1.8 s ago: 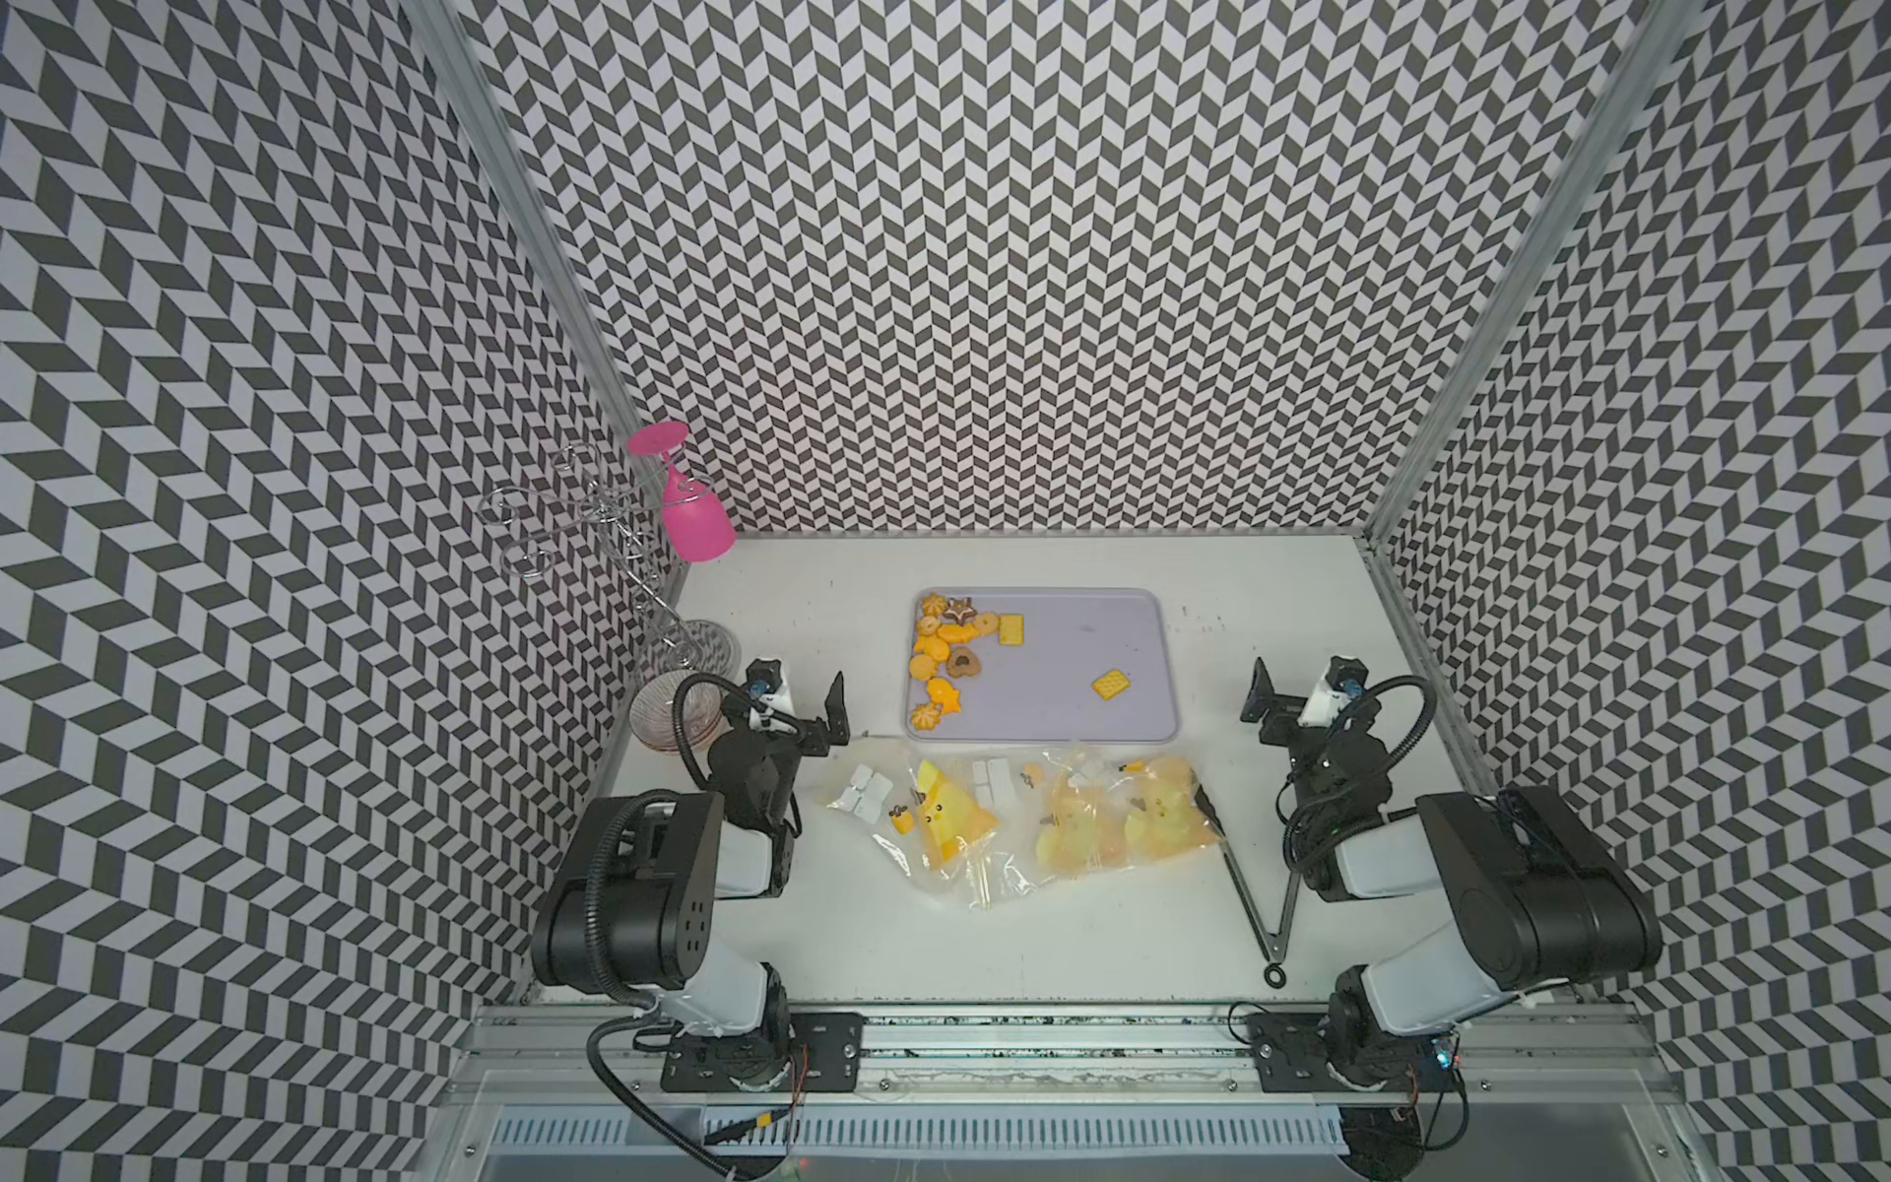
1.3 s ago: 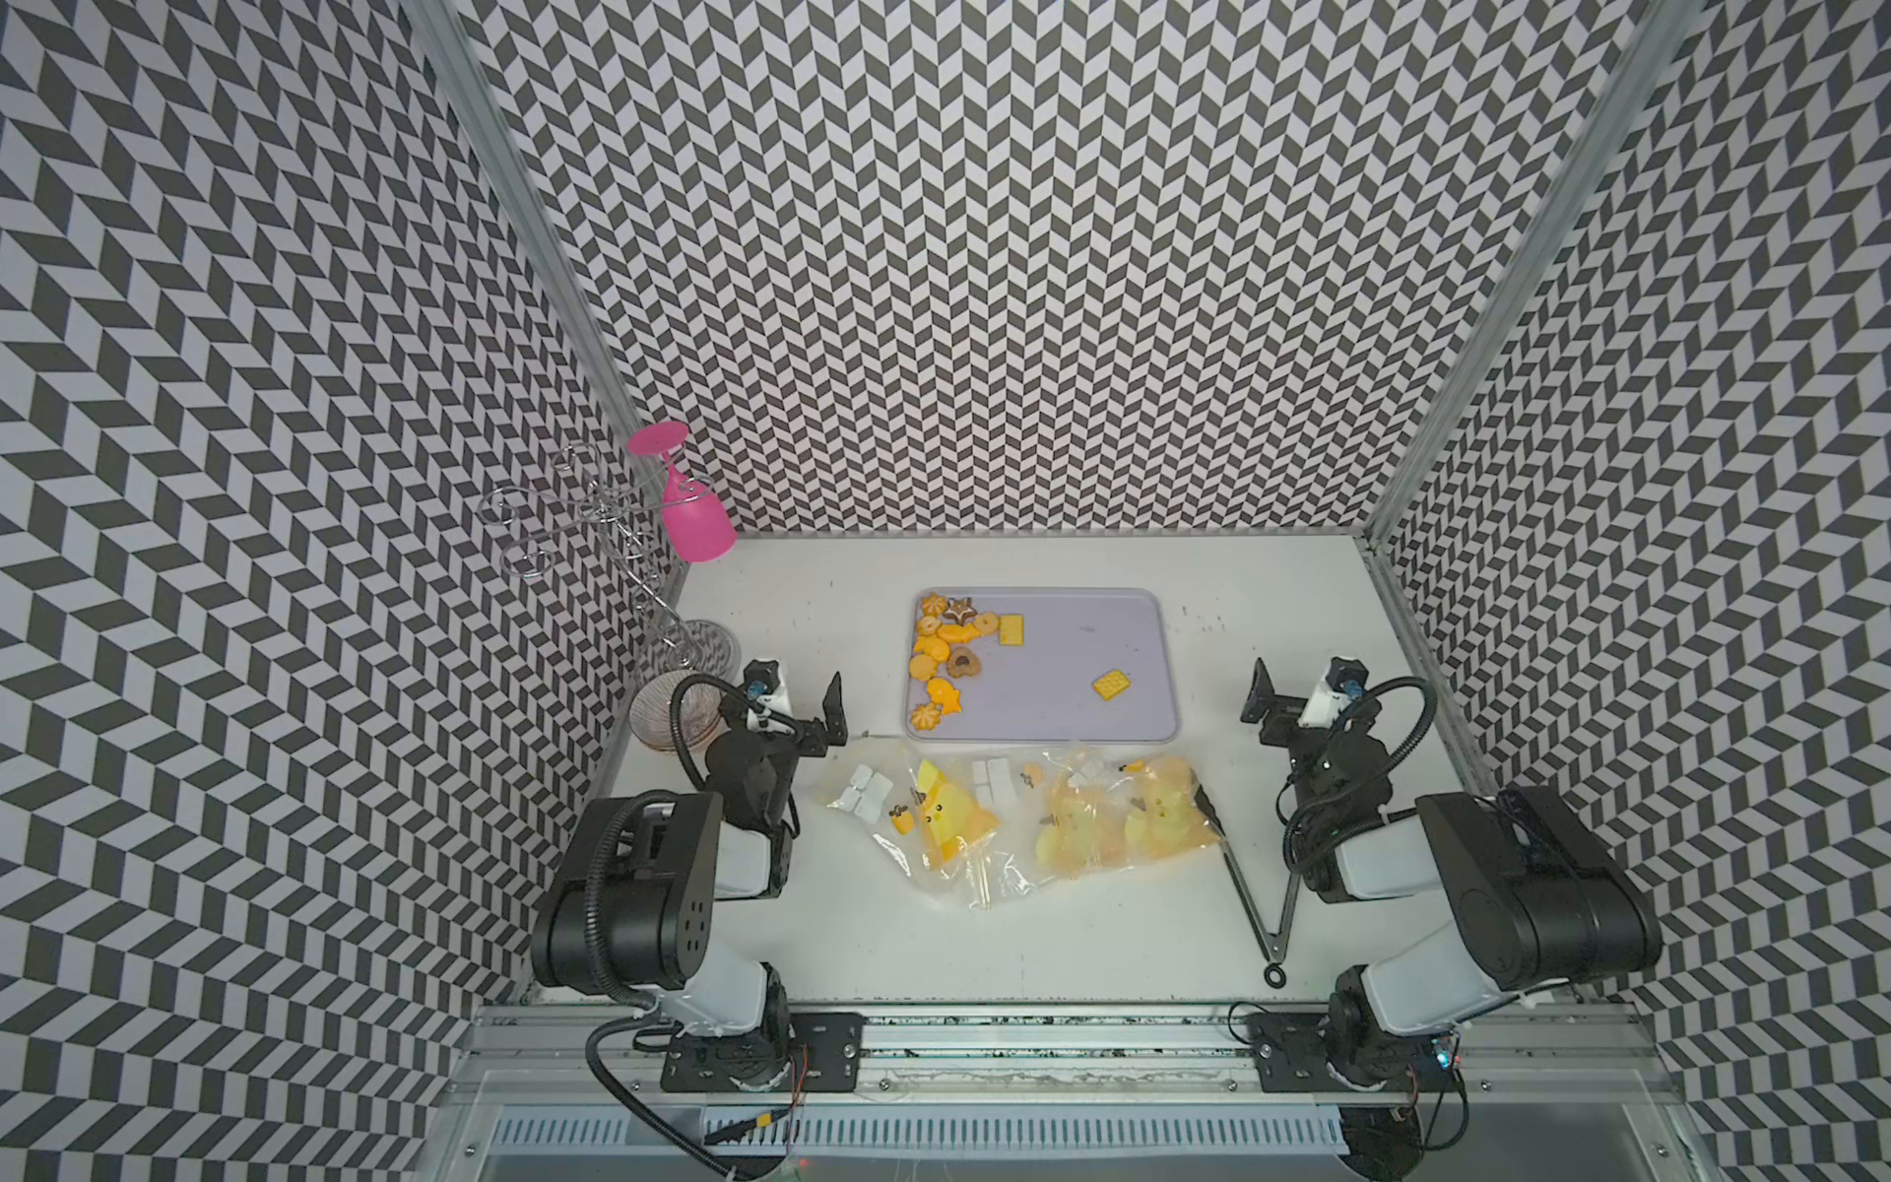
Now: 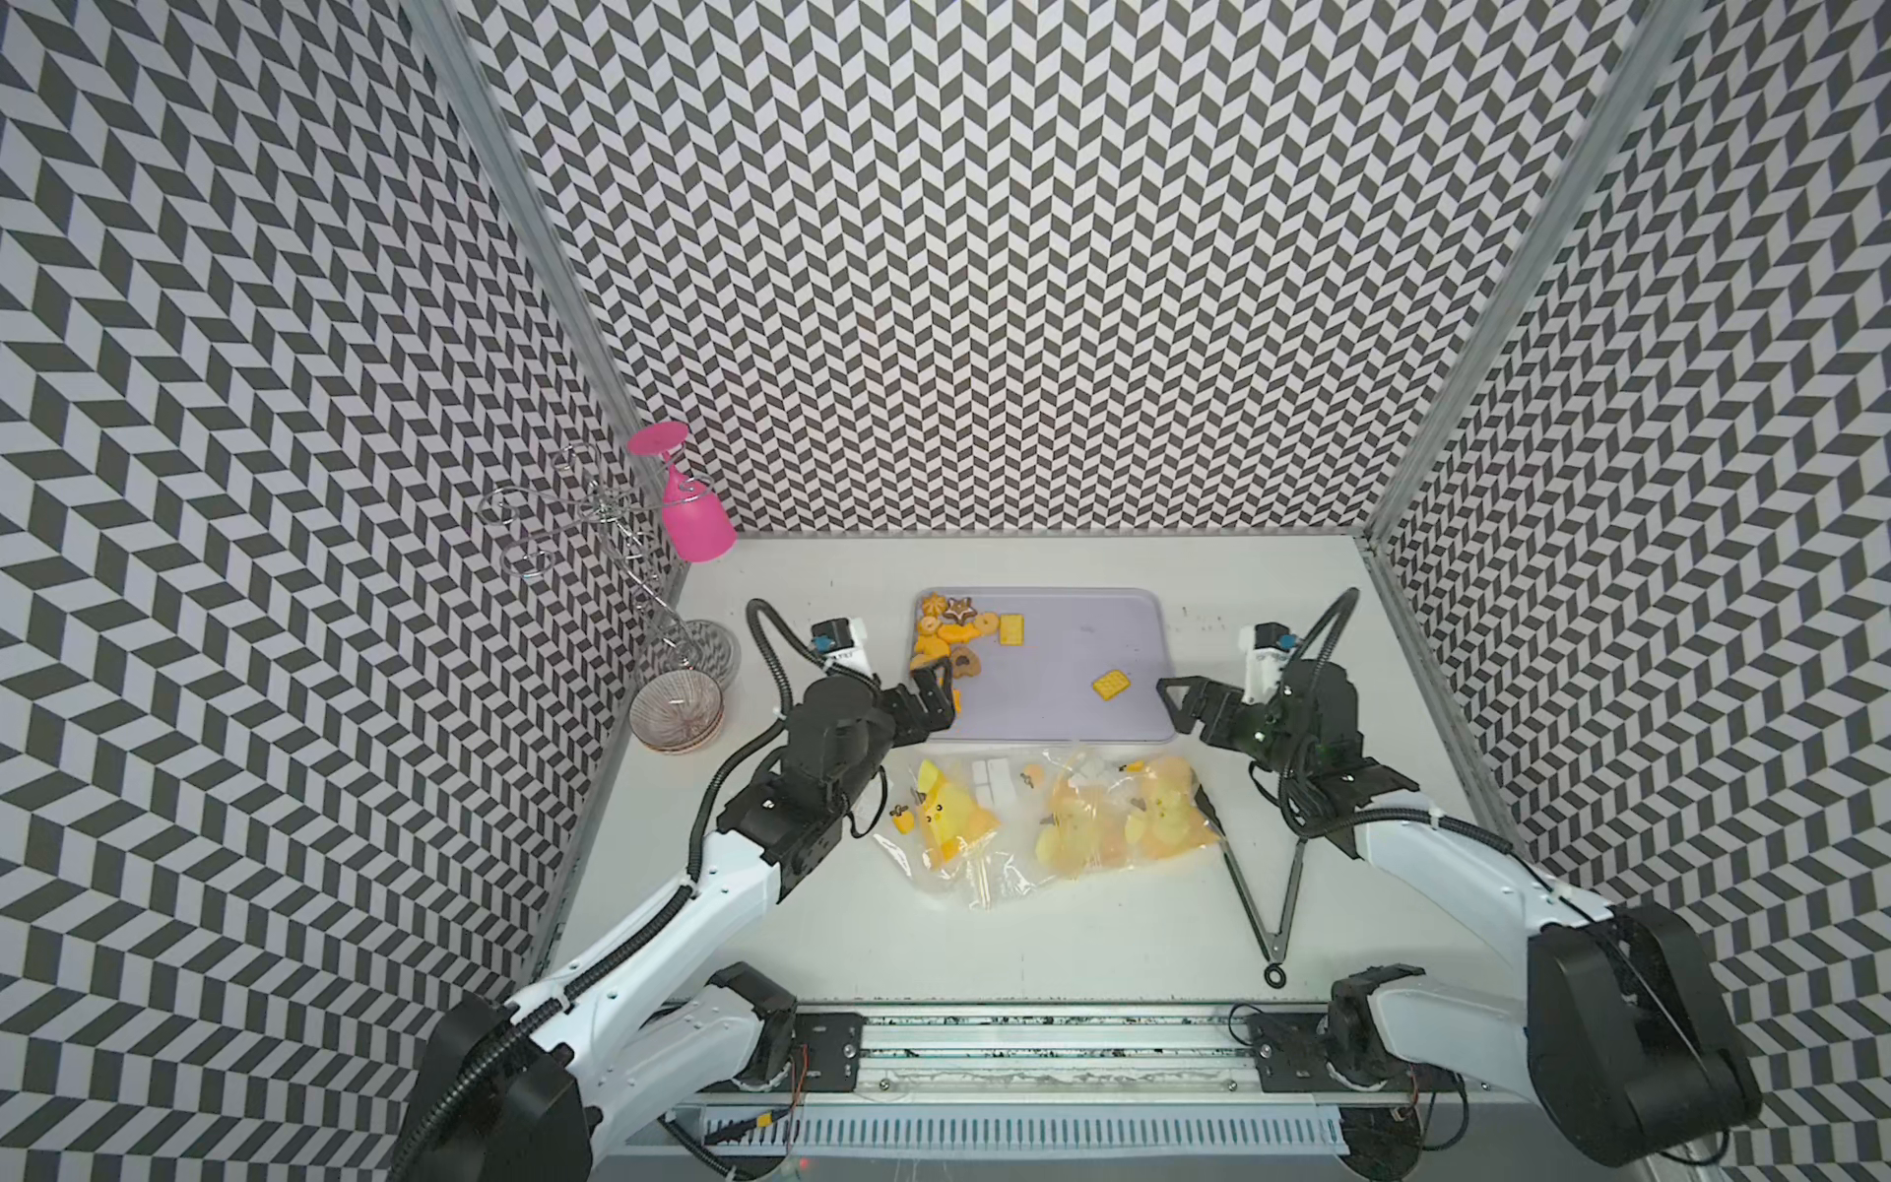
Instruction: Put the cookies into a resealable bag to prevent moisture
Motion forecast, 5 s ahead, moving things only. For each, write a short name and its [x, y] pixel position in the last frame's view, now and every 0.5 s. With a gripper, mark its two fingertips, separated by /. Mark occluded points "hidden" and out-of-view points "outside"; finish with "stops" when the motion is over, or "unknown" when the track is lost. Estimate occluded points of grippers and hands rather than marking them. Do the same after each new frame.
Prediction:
clear resealable bag with yellow print: [1138, 807] [1137, 808] [1135, 809] [1135, 811] [1135, 813] [1133, 811] [1132, 809] [1132, 807] [1085, 742] [1008, 633] [970, 611]
left gripper: [925, 677]/[954, 656] [965, 714]/[989, 694] [1005, 751]/[1024, 732] [1039, 784]/[1054, 765] [1047, 795]/[1061, 777] [1053, 810]/[1066, 792] [1061, 822]/[1071, 806] [1071, 811]/[1079, 802] [1035, 749]/[1040, 742] [968, 652]/[971, 643] [932, 631]/[934, 623]
right gripper: [1155, 683]/[1191, 703] [1155, 725]/[1185, 751] [1155, 767]/[1180, 798] [1159, 802]/[1178, 834] [1164, 802]/[1180, 829] [1160, 801]/[1179, 827] [1158, 801]/[1179, 827] [1158, 801]/[1179, 827] [1171, 783]/[1189, 817] [1192, 754]/[1205, 799] [1202, 779]/[1227, 816]

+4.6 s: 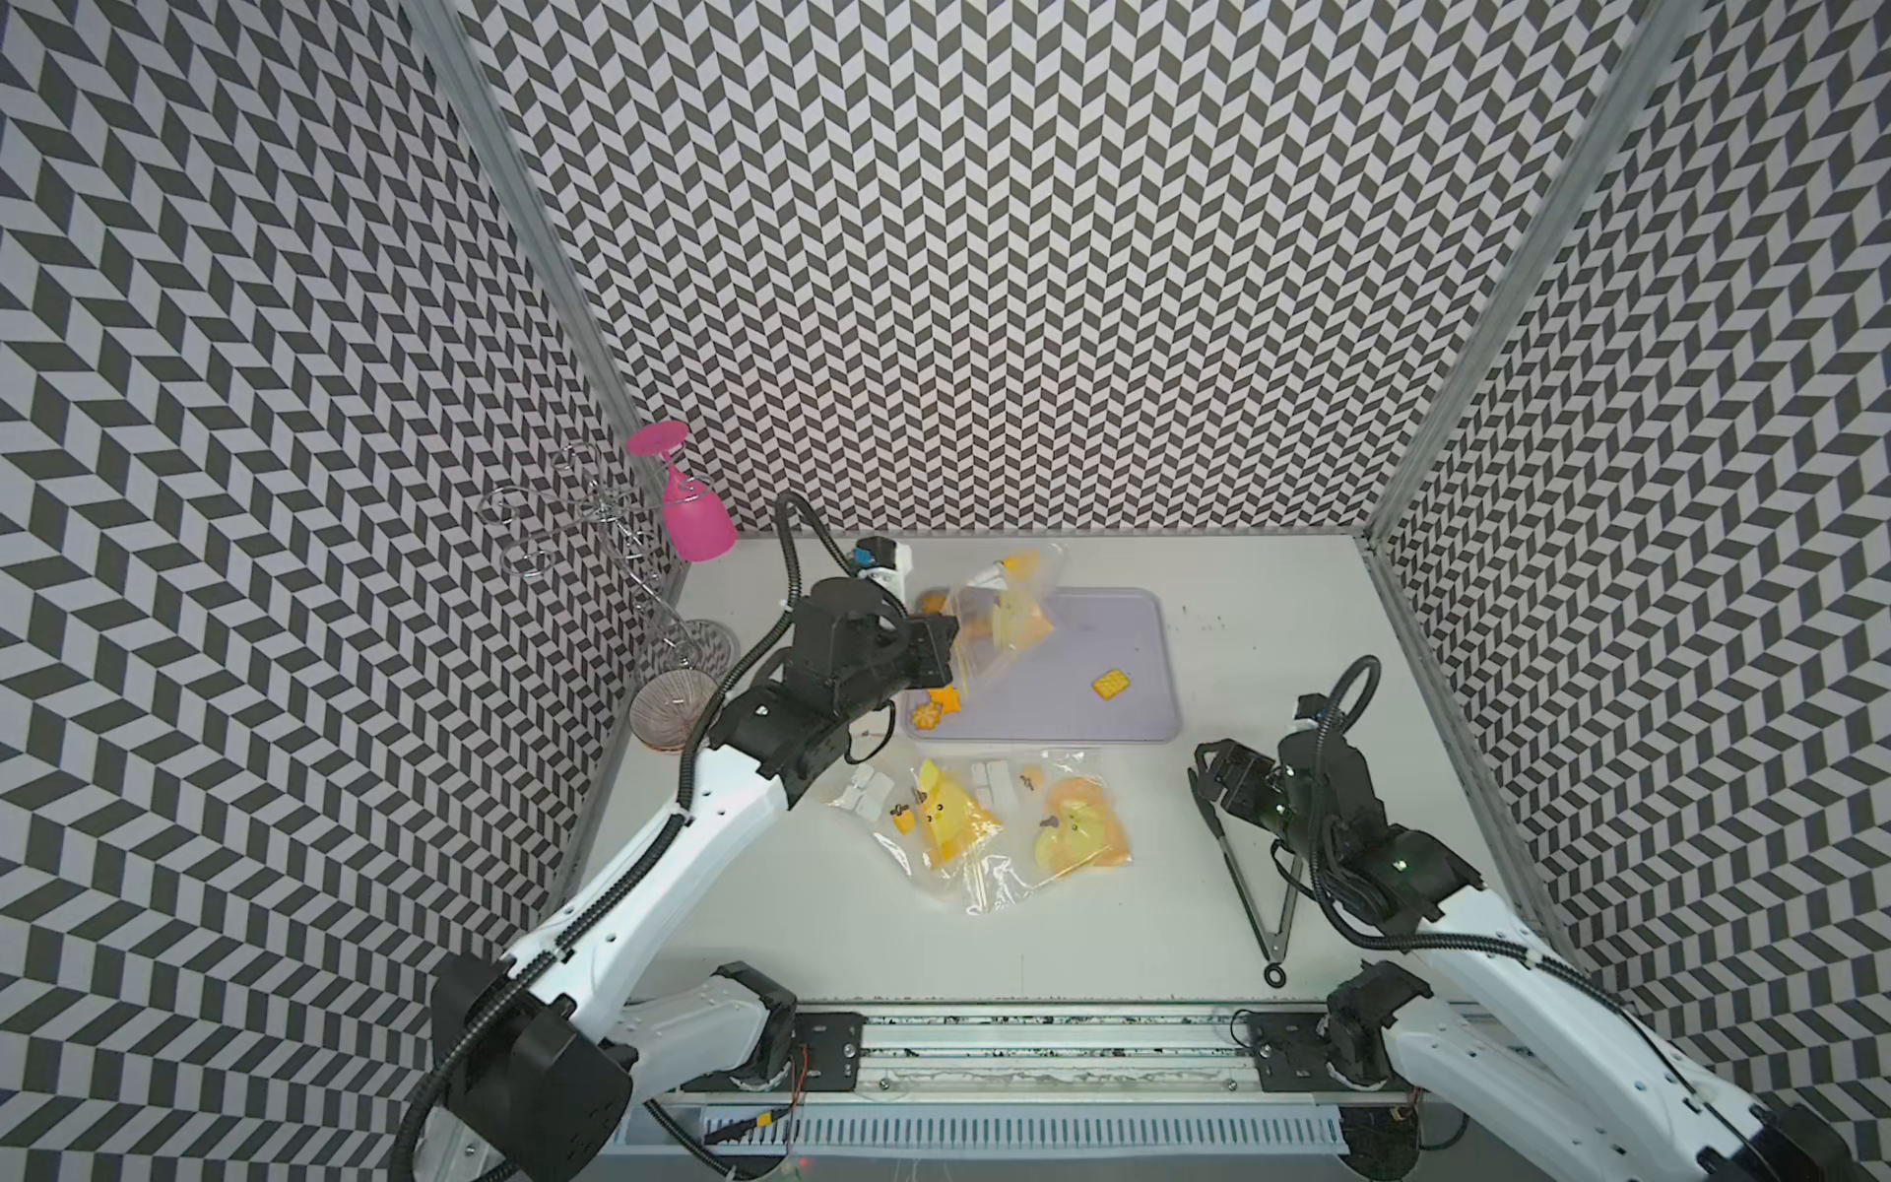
clear resealable bag with yellow print: [993, 612] [964, 610] [936, 609] [921, 607] [921, 614] [925, 627] [925, 629] [925, 625] [911, 621] [877, 615] [842, 609]
black-tipped metal tongs: [1259, 875] [1259, 873] [1259, 872] [1255, 830] [1248, 780] [1244, 756] [1255, 765] [1250, 751] [1245, 735] [1240, 718] [1235, 700]
left gripper: [954, 632]/[957, 624] [926, 631]/[928, 622] [898, 630]/[898, 621] [883, 628]/[883, 619] [884, 632]/[884, 624] [889, 642]/[889, 633] [889, 644]/[889, 635] [887, 642]/[887, 633] [881, 634]/[883, 626] [868, 615]/[873, 612] [854, 597]/[863, 597]
right gripper: [1197, 748]/[1209, 795] [1203, 787]/[1232, 821] [1209, 826]/[1255, 847] [1213, 802]/[1268, 820] [1207, 758]/[1259, 779] [1196, 747]/[1240, 768] [1194, 779]/[1235, 799] [1196, 772]/[1235, 789] [1199, 763]/[1236, 776] [1205, 749]/[1240, 759] [1211, 736]/[1244, 742]

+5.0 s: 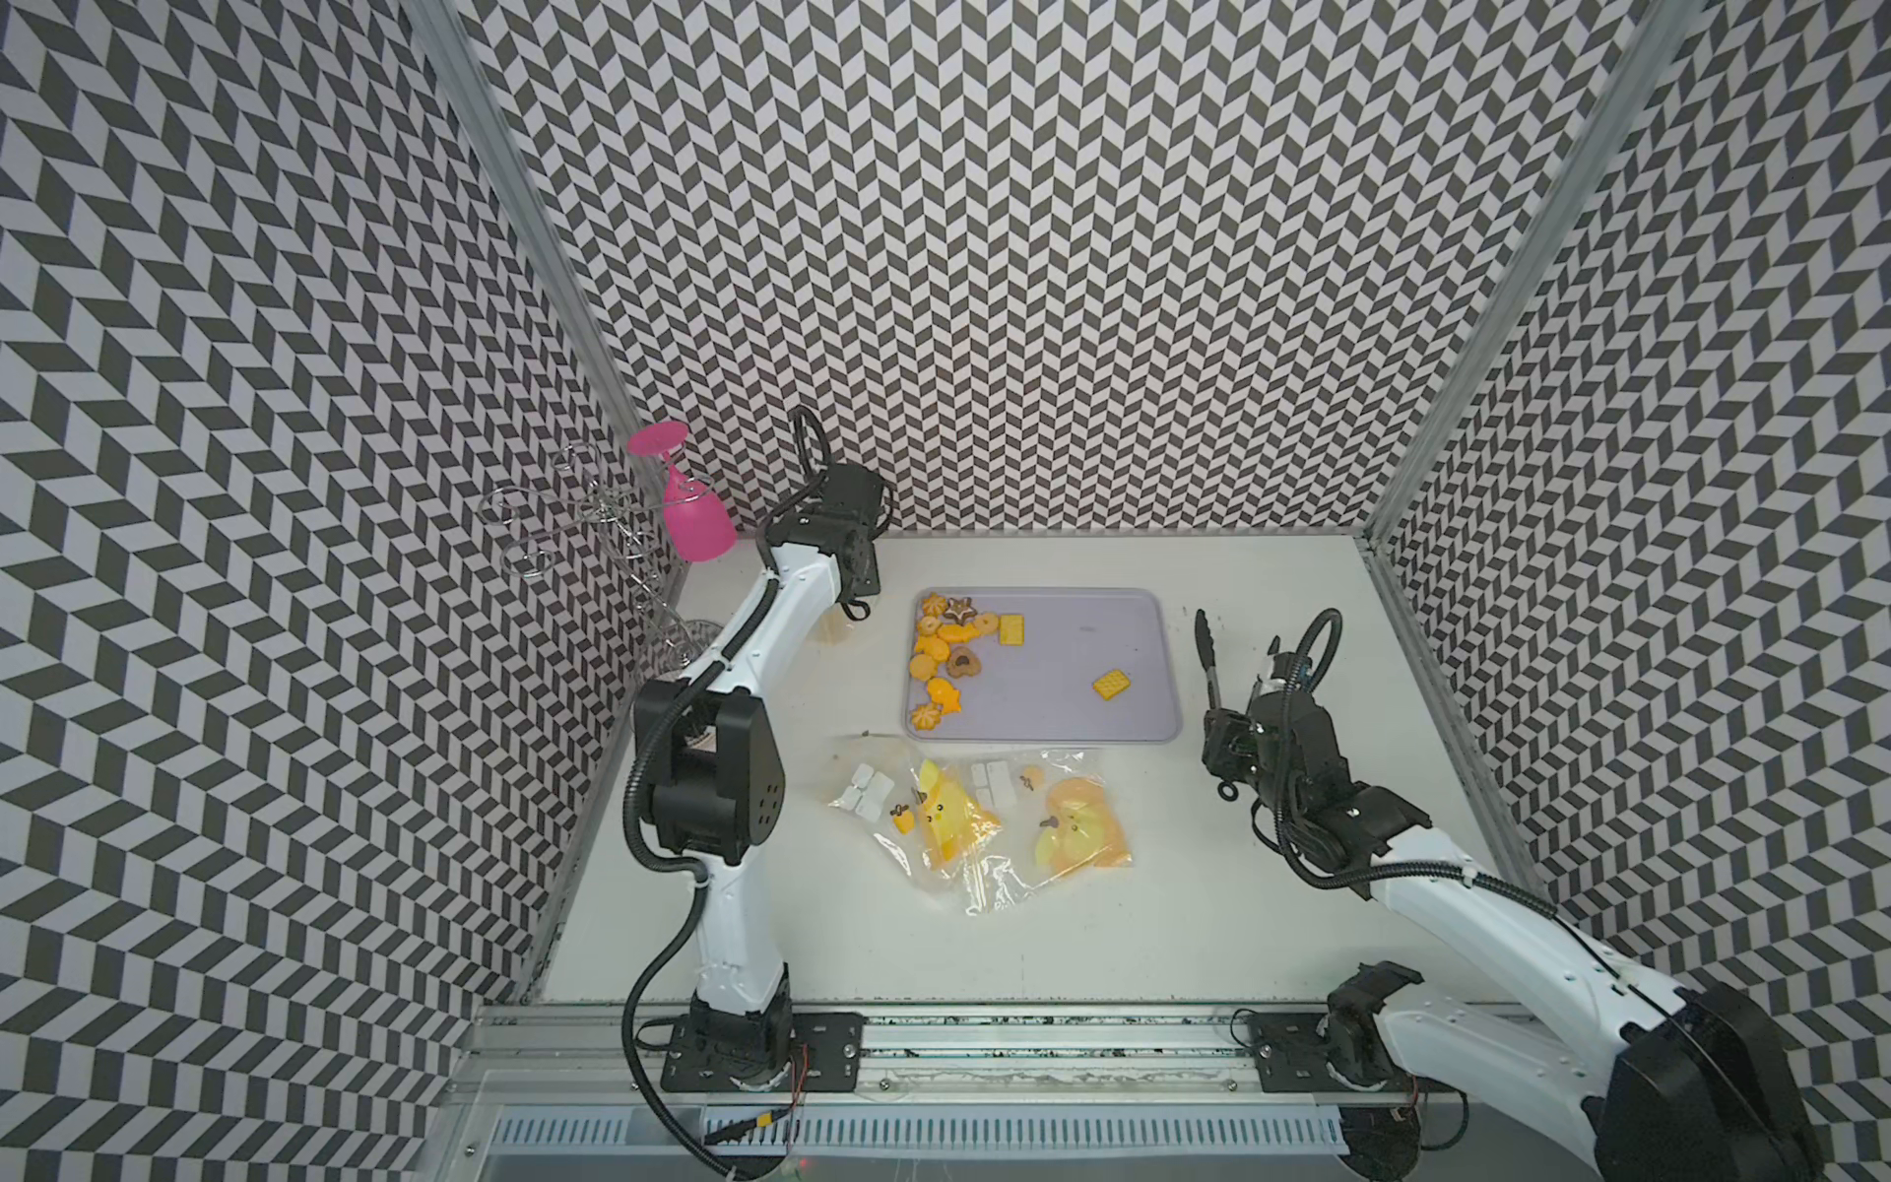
clear resealable bag with yellow print: [842, 609] [866, 644] [869, 644] [869, 644] [873, 642] [878, 638] [883, 635] [888, 634] stops
black-tipped metal tongs: [1235, 700] [1185, 694] [1155, 709] [1136, 704] [1134, 705] [1137, 707] [1140, 709] [1134, 691] [1084, 672] [1016, 653] [1000, 662]
yellow square cookie: [1111, 683] [1111, 683] [1111, 683] [1111, 683] [1112, 679] [1113, 675] [1114, 671] [1103, 647] [1044, 622] [975, 609] [954, 623]
left gripper: [854, 597]/[863, 597] [880, 641]/[889, 641] [875, 641]/[883, 641] [875, 641]/[883, 641] [876, 639]/[885, 639] [878, 636]/[887, 636] [880, 632]/[889, 632] stops
right gripper: [1211, 736]/[1244, 742] [1173, 724]/[1209, 724] [1152, 730]/[1185, 715] [1138, 722]/[1165, 703] [1137, 723]/[1164, 704] [1140, 725]/[1167, 708] [1143, 727]/[1170, 712] [1137, 710]/[1164, 696] [1091, 695]/[1117, 680] [1025, 680]/[1052, 662] [1004, 687]/[1031, 669]

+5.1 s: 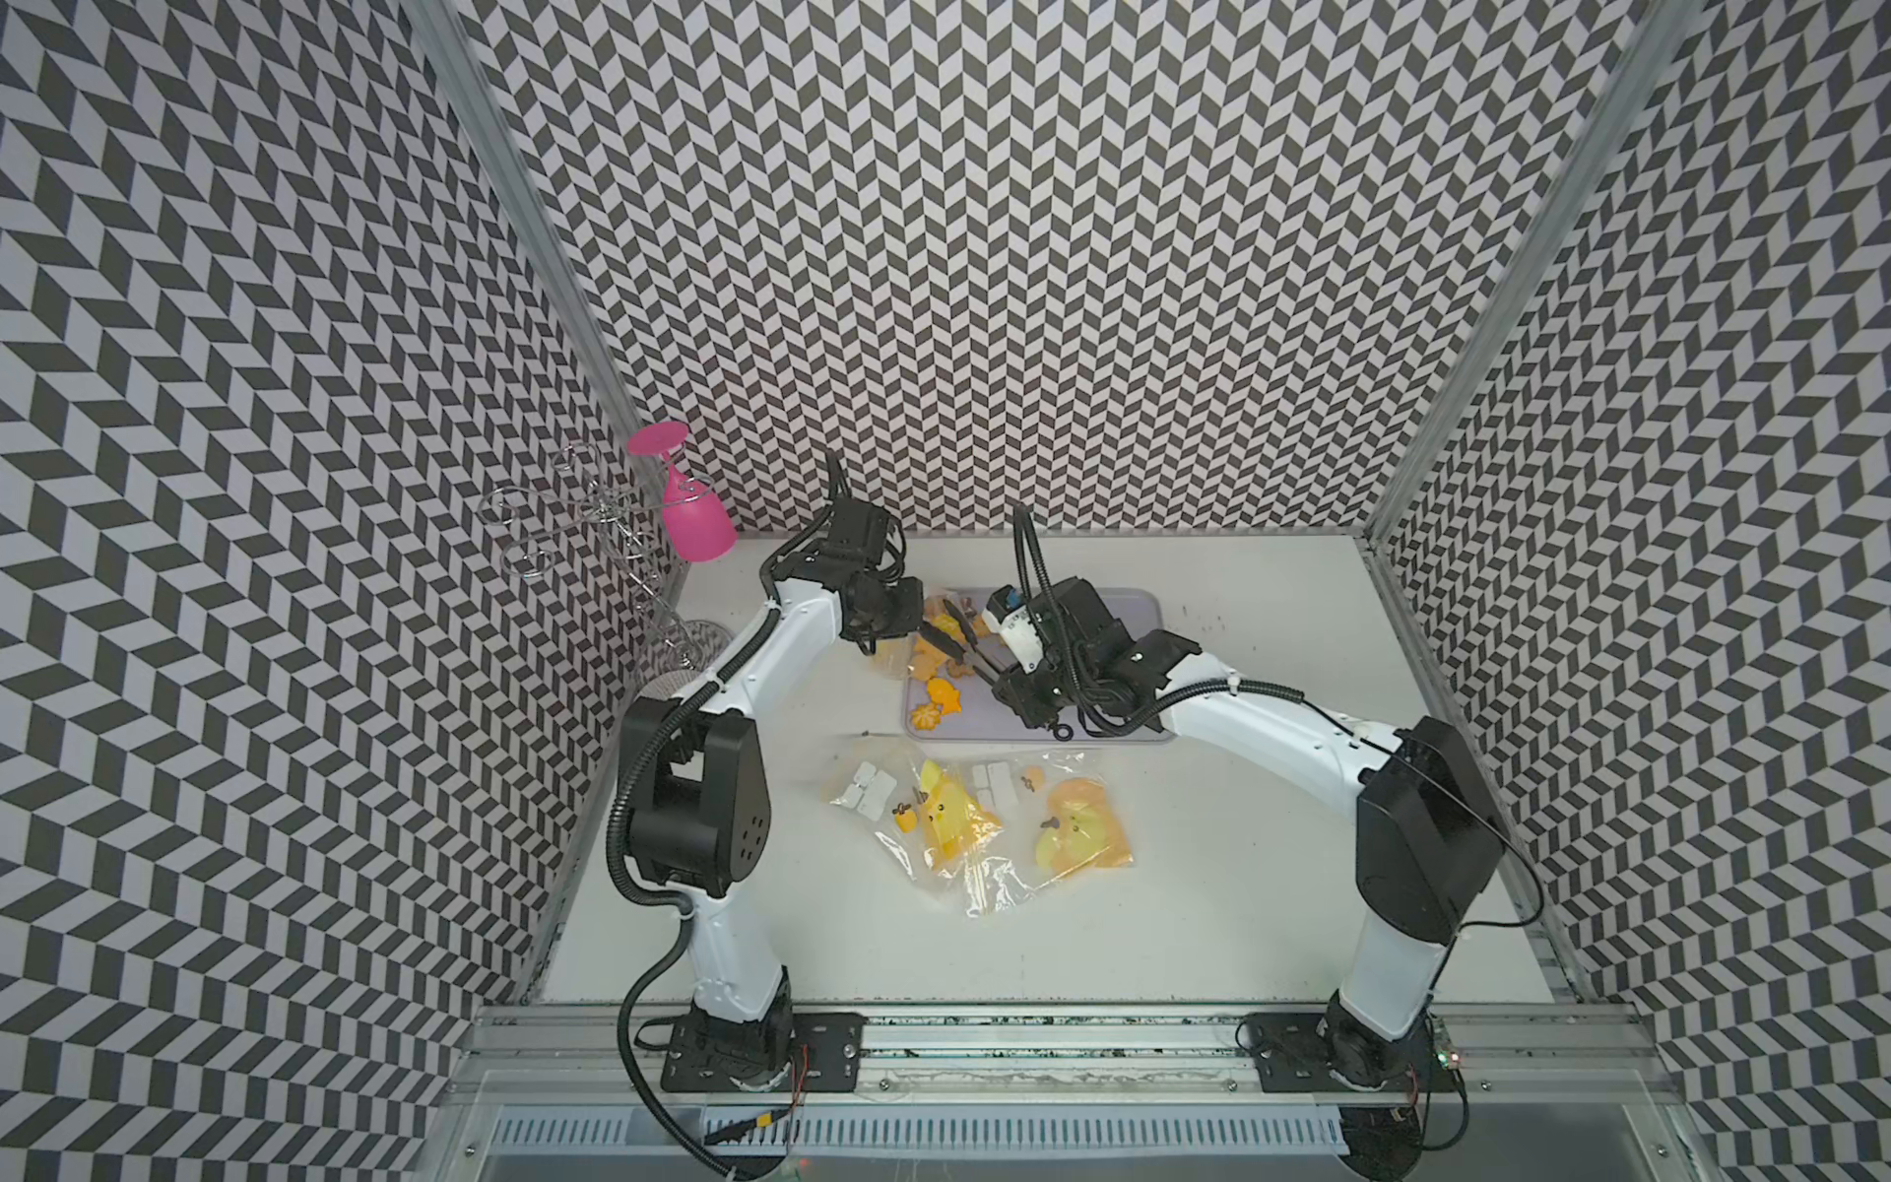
black-tipped metal tongs: [996, 665] [986, 661] [998, 662] [1035, 670] [1048, 675] [1036, 675] [1037, 674] [1050, 674] [1062, 674] [1023, 679] [999, 686]
yellow square cookie: hidden hidden hidden hidden [1011, 629] [1011, 629] [1011, 625] [1011, 614] [1011, 604] [953, 612] [927, 629]
right gripper: [999, 689]/[1025, 671] [989, 685]/[1016, 667] [1001, 687]/[1028, 670] [1038, 696]/[1067, 680] [1049, 697]/[1079, 682] [1035, 691]/[1064, 676] [1035, 689]/[1064, 675] [1050, 690]/[1076, 677] [1065, 691]/[1089, 679] [1031, 699]/[1052, 684] [1008, 707]/[1028, 692]

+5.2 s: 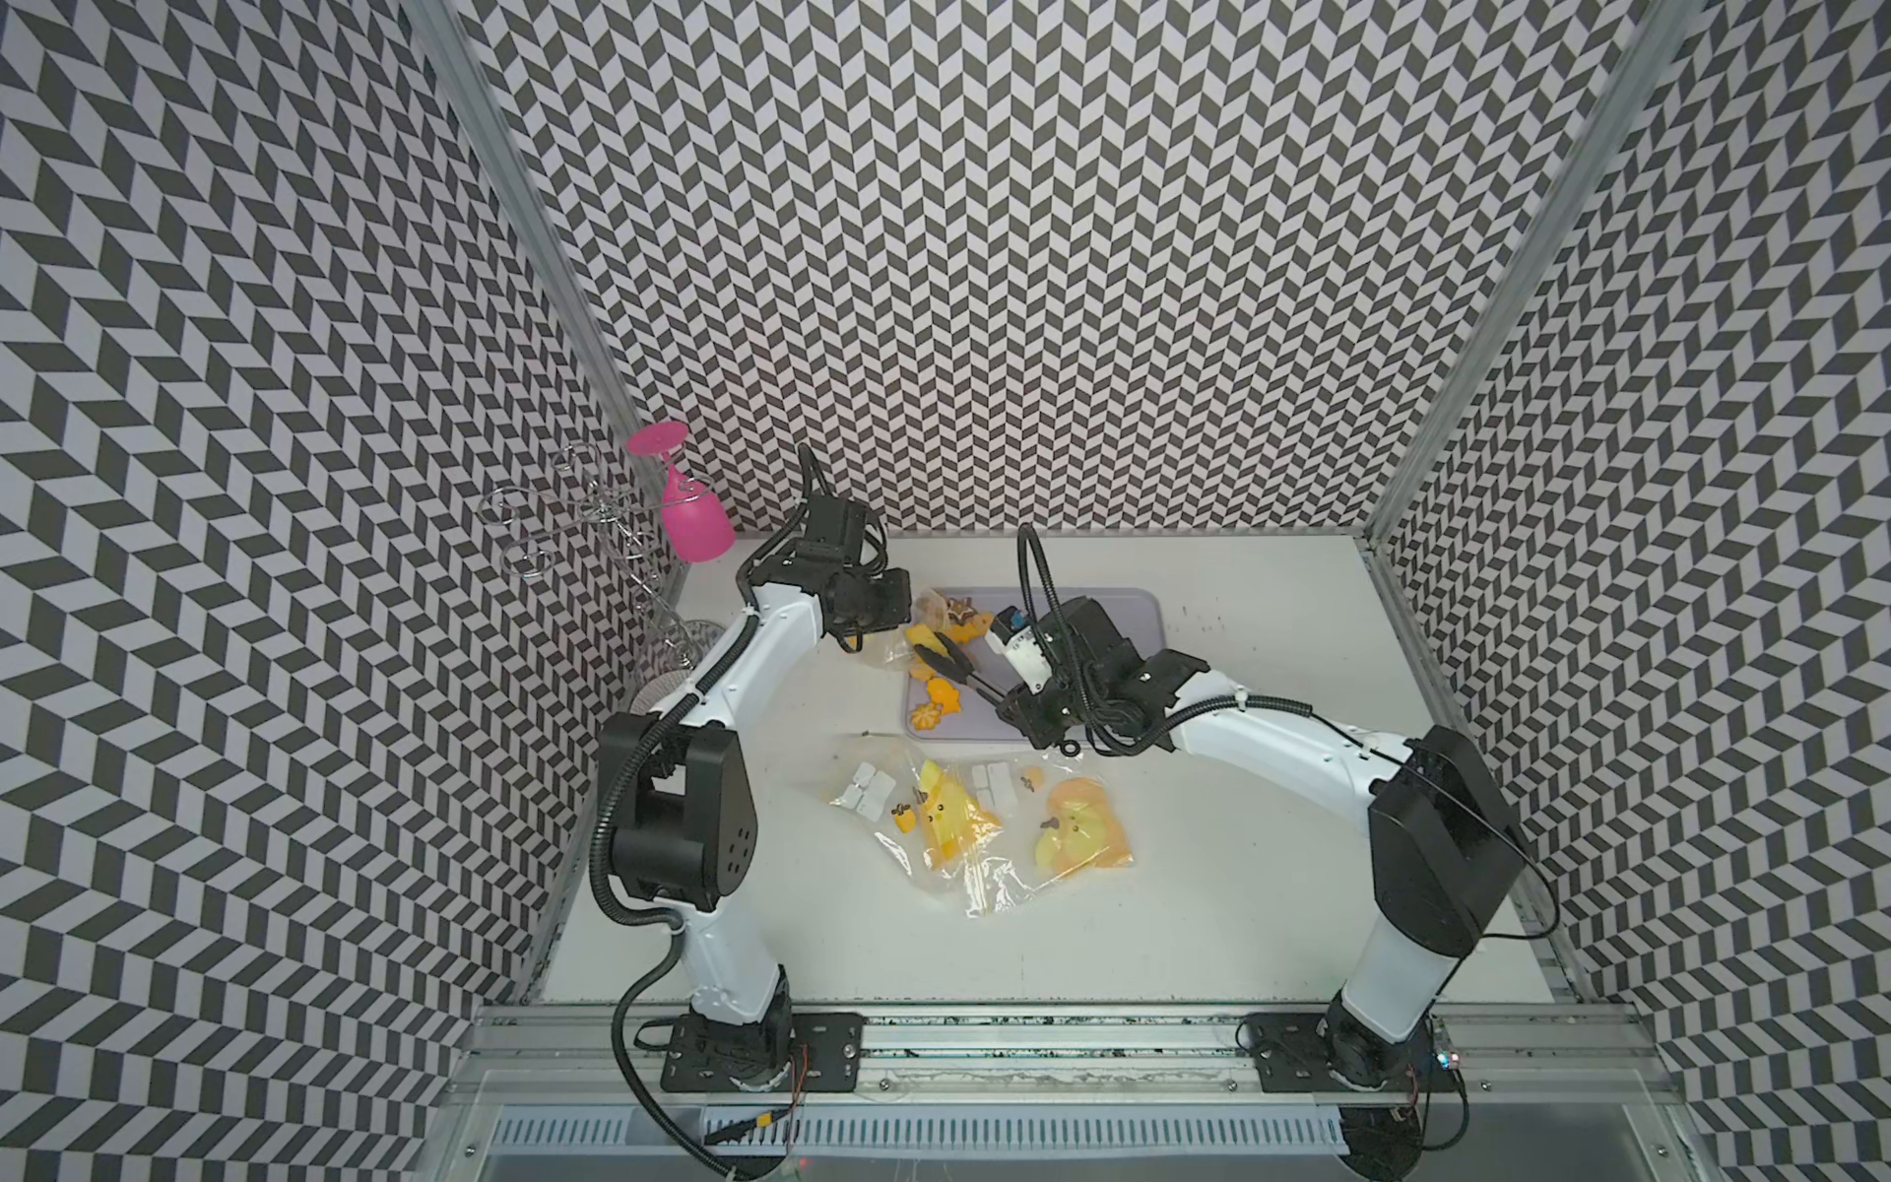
black-tipped metal tongs: [993, 689] [985, 675] [981, 660] [981, 655] [975, 653] [1003, 660] [1035, 704] [1031, 730] [1011, 730] [1005, 728] [1019, 720]
yellow square cookie: [925, 644] [925, 644] [924, 644] [920, 642] [874, 644] [856, 648] stops
yellow square cookie: [922, 635] [922, 632] [924, 626] [923, 626] [888, 641] stops
right gripper: [1002, 709]/[1022, 694] [993, 696]/[1016, 680] [984, 681]/[1011, 664] [984, 678]/[1011, 660] [978, 674]/[1004, 656] [1010, 681]/[1033, 667] [1040, 721]/[1061, 709] [1033, 745]/[1056, 731] [1012, 745]/[1038, 728] [1005, 742]/[1029, 727] [1019, 735]/[1040, 722]

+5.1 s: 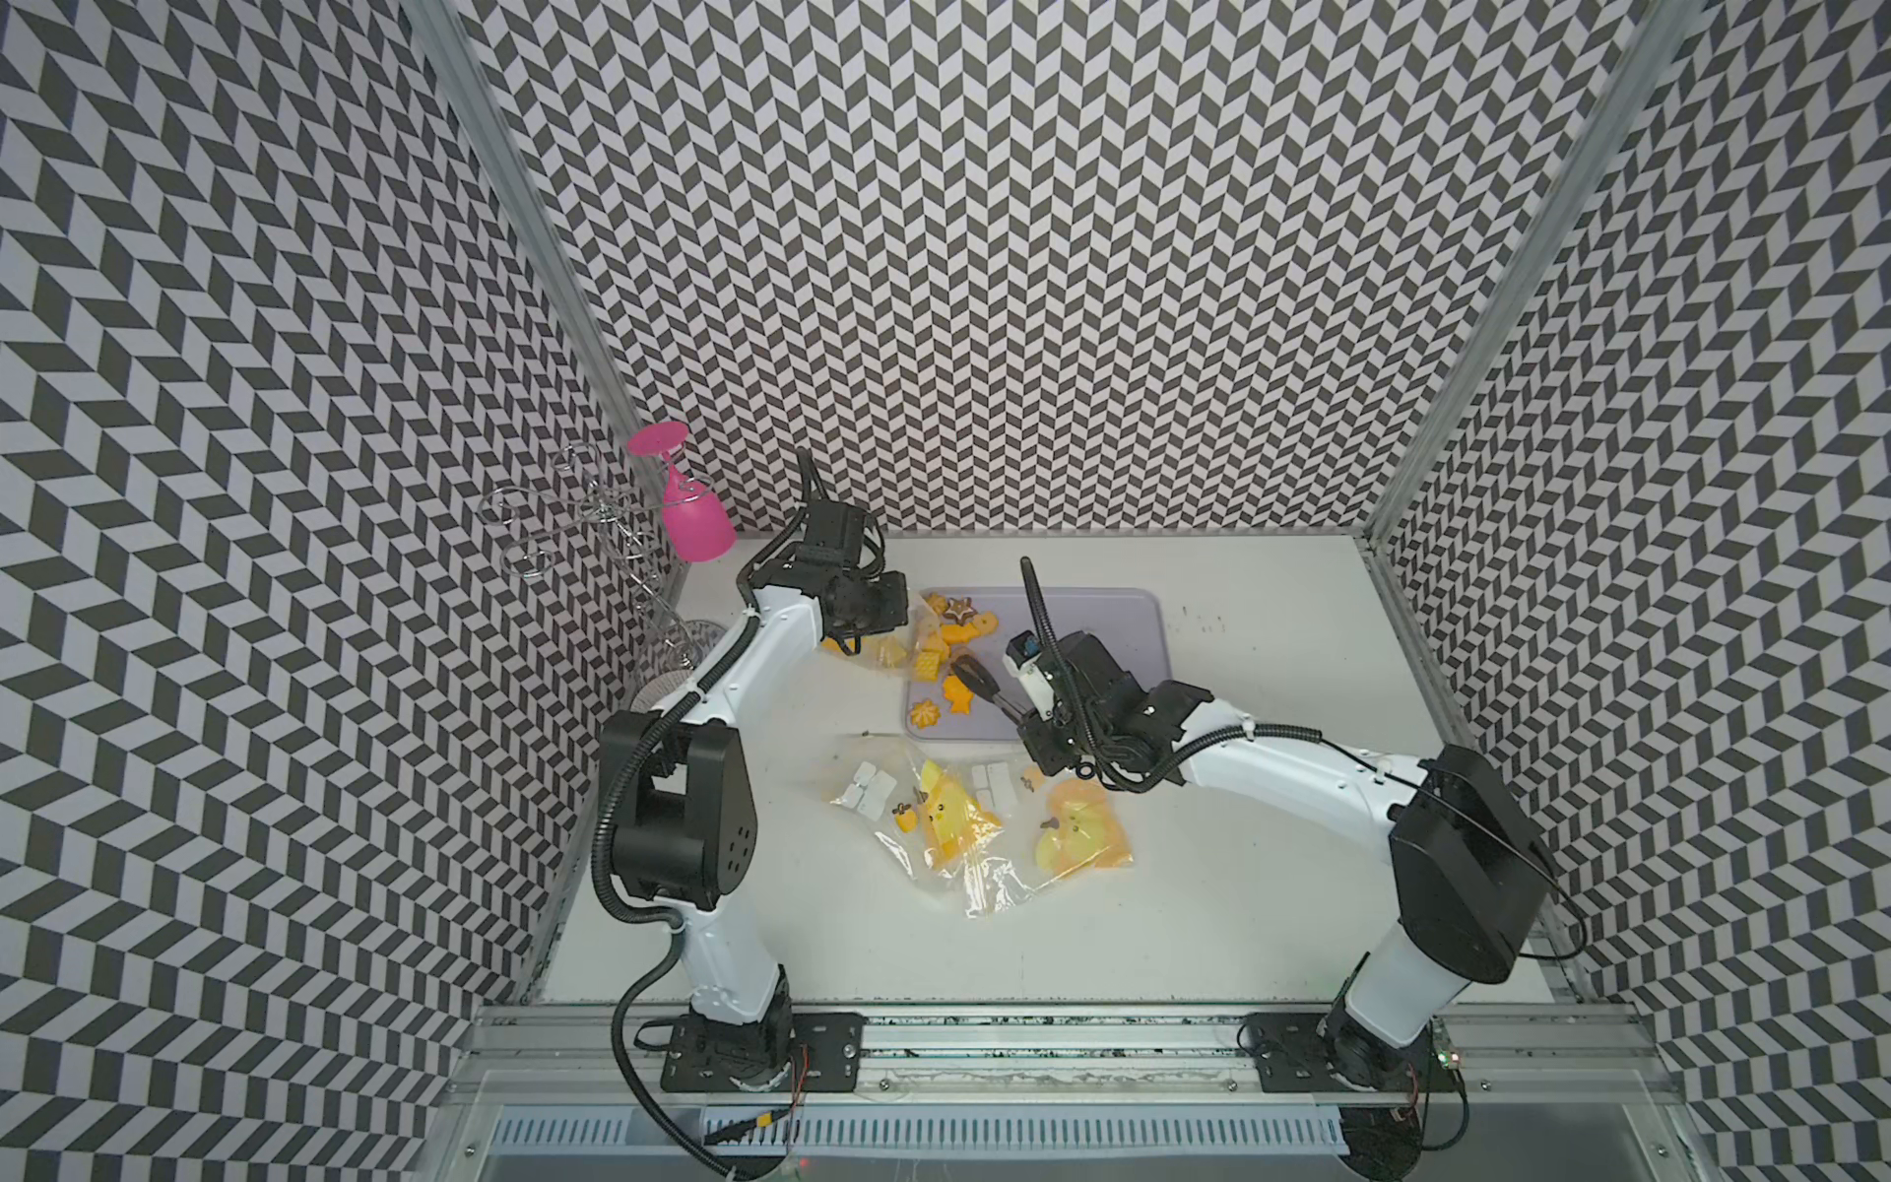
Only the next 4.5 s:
black-tipped metal tongs: [1022, 718] [1013, 730] [1009, 727] [1019, 714] [1028, 700] [1021, 715] [1016, 726] [1014, 722] [1011, 701] [1008, 677]
orange fish-shaped cookie: [957, 694] [957, 694] [960, 687] [969, 680] [977, 682] [975, 687] [975, 688] [977, 681] [986, 681] [996, 683]

